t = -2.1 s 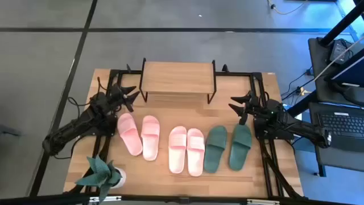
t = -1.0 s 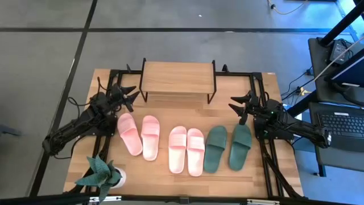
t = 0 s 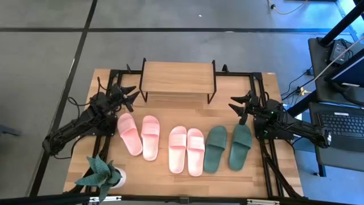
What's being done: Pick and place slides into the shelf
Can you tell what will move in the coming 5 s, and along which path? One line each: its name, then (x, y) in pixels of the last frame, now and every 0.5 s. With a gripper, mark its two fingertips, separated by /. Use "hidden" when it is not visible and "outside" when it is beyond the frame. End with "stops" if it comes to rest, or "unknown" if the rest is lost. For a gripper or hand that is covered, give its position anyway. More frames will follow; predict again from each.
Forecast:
robot's right gripper: (229, 104)/(231, 98) (230, 102)/(232, 96) (231, 101)/(232, 96) (235, 113)/(233, 106) (220, 120)/(219, 112) (204, 138)/(203, 129) (204, 145)/(204, 137) (213, 150)/(214, 142) (217, 148)/(218, 141) (221, 143)/(224, 136) (223, 139)/(223, 139)

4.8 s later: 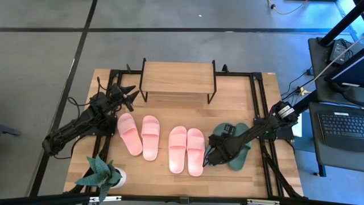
green slide sandal: (219, 145) (220, 144) (199, 110) (182, 82) (173, 73) (170, 74) stops
robot's right gripper: (222, 141)/(223, 138) (225, 137)/(225, 137) (207, 108)/(207, 108) (183, 65)/(183, 65) (173, 64)/(173, 64) (171, 66)/(171, 66) (171, 68)/(172, 65) (171, 68)/(172, 65) (171, 69)/(172, 61) (171, 70)/(172, 62) (174, 75)/(175, 66)

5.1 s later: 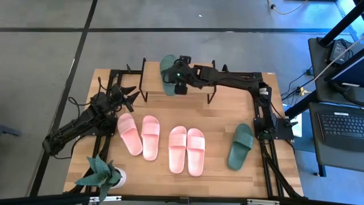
green slide sandal: (240, 146) (240, 146) (240, 146) (240, 146) (234, 145) (227, 144) (218, 134) (199, 87) (190, 69) stops
robot's right gripper: (175, 77)/(176, 68) (195, 108)/(196, 98) (219, 138)/(223, 129) (234, 152)/(238, 144) (244, 146)/(246, 139) (245, 143)/(245, 143) (218, 125)/(218, 125) (199, 70)/(199, 70) (194, 57)/(194, 57) stops

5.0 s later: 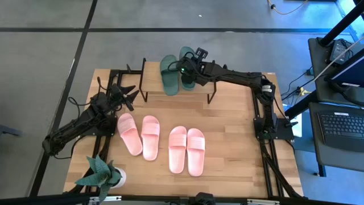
pink slide sandal: (196, 152) (196, 152) (196, 152) (196, 152) (196, 152) (196, 152) (196, 152) (196, 152) (196, 152) (196, 152) (197, 144)
robot's right gripper: (192, 59)/(192, 59) (192, 61)/(192, 60) (190, 64)/(190, 64) (189, 66)/(190, 62) (188, 65)/(191, 58) (188, 64)/(191, 58) (192, 78)/(195, 71) (196, 113)/(197, 105) (198, 147)/(199, 139) (195, 152)/(196, 145) (196, 146)/(196, 140)

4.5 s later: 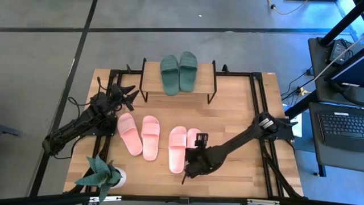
pink slide sandal: (196, 152) (197, 144) (197, 135) (197, 122) (198, 117) (198, 113) (198, 112) stops
robot's right gripper: (195, 152)/(196, 145) (196, 146)/(196, 140) (198, 134)/(198, 134) (199, 116)/(199, 115) (200, 109)/(200, 109) (200, 106)/(200, 106) (199, 110)/(200, 106) (198, 113)/(201, 106) (198, 117)/(200, 110) (195, 147)/(194, 139) (197, 145)/(197, 137)

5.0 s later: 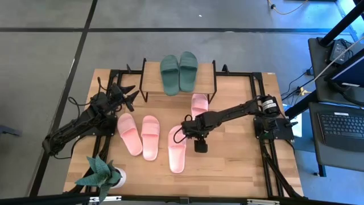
pink slide sandal: (200, 110) (200, 103) (200, 95) (200, 92) stops
pink slide sandal: (177, 149) (177, 149) (177, 149) (177, 149) (177, 149) (177, 149) (177, 149) (177, 149) (177, 149) (178, 143) (179, 136)
robot's right gripper: (197, 145)/(197, 137) (197, 134)/(198, 127) (198, 123)/(199, 116) (198, 119)/(200, 112) (198, 129)/(199, 121) (191, 137)/(192, 128) (181, 143)/(181, 134) (178, 149)/(177, 140) (181, 147)/(180, 138) (181, 145)/(181, 139) (180, 126)/(180, 126)

